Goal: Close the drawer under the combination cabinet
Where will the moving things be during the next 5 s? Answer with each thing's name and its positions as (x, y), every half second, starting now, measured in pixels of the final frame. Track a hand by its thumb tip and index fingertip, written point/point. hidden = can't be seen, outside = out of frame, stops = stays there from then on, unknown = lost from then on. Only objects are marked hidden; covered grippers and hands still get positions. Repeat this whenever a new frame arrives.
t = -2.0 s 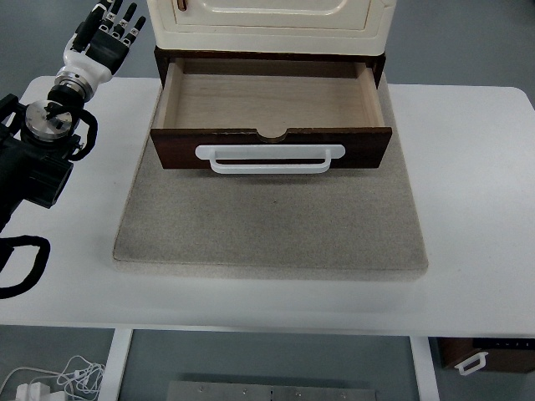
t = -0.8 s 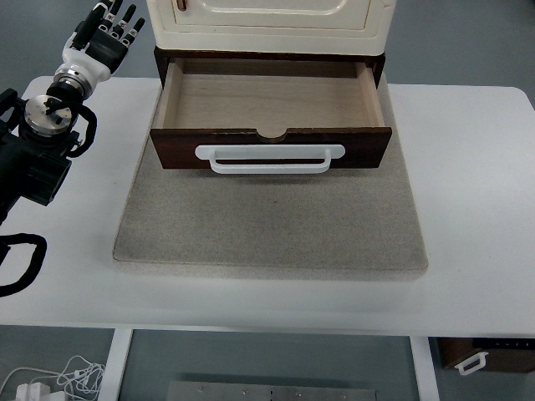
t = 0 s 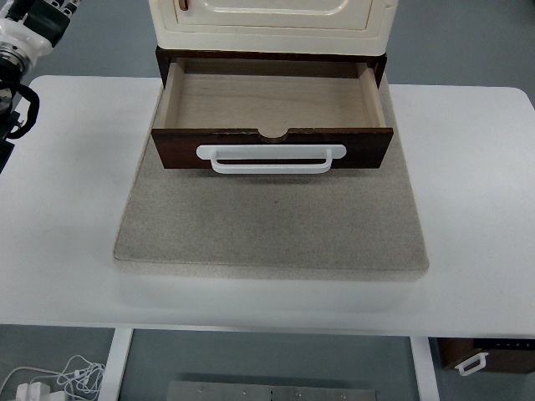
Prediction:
black and white robot hand: outside outside outside outside outside (304, 110)/(378, 13) (300, 191)/(388, 106) (300, 252)/(387, 184) (292, 293)/(373, 237) (251, 287)/(319, 240) (238, 280)/(298, 238)

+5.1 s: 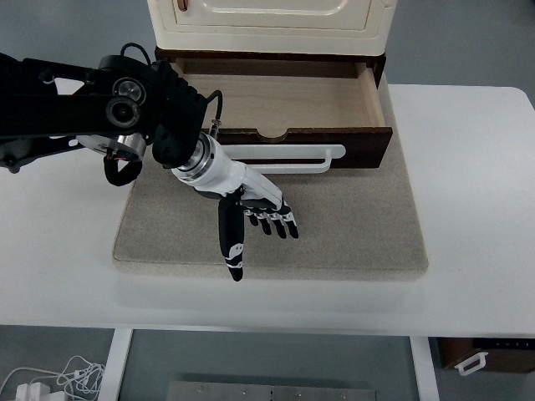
dark wooden drawer with white handle: (271, 120) (270, 119) (267, 114) (267, 106) (268, 102) (268, 99) stops
black and white robot hand: (237, 279)/(296, 237) (250, 262)/(302, 219) (254, 247)/(302, 204) (258, 224)/(299, 179) (258, 198)/(294, 152) (256, 179)/(287, 131) (254, 171)/(282, 123) (252, 164)/(278, 115) (252, 163)/(278, 115) (263, 167)/(291, 117) (316, 127)/(356, 71)

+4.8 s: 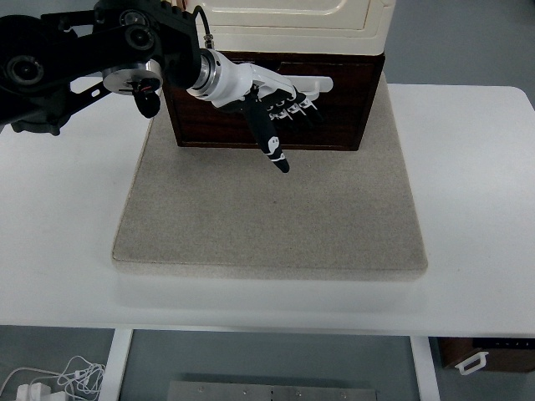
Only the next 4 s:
black and white robot hand: (287, 171)/(323, 121) (356, 69)/(401, 4) outside outside outside outside outside (80, 0)/(97, 0) (87, 0)/(103, 0)

